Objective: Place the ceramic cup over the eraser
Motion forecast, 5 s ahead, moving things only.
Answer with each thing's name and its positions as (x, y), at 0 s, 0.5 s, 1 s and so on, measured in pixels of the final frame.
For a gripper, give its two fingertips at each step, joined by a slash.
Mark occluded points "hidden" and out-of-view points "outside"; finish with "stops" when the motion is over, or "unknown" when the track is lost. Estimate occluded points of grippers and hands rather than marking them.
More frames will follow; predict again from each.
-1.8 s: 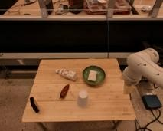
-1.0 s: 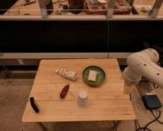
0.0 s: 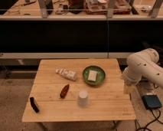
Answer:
white ceramic cup: (83, 99) (83, 99) (83, 99) (83, 99) (83, 99) (83, 99) (83, 99) (83, 99) (83, 99) (80, 98) (77, 97)
robot's right gripper: (125, 93)/(121, 77) (124, 92)/(120, 77) (105, 92)/(100, 77) (98, 101)/(91, 87) (91, 102)/(84, 88) (87, 100)/(80, 86) (86, 102)/(78, 89) (86, 102)/(78, 89) (84, 99)/(80, 94) (81, 97)/(81, 96) (76, 93)/(76, 92)

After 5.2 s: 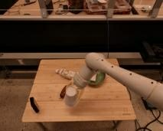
white ceramic cup: (71, 97) (68, 97) (65, 96) (53, 95) (39, 94) (29, 93) (31, 94) (32, 96) (32, 97) (32, 97) (31, 98)
robot's right gripper: (71, 93)/(70, 92) (66, 94)/(65, 93) (66, 93)/(65, 92) (54, 89)/(53, 88) (37, 88)/(36, 88) (27, 90)/(26, 89) (28, 90)/(27, 90) (32, 94)/(31, 93) (31, 95)/(29, 95) (30, 94)/(29, 94) (28, 95)/(26, 95)

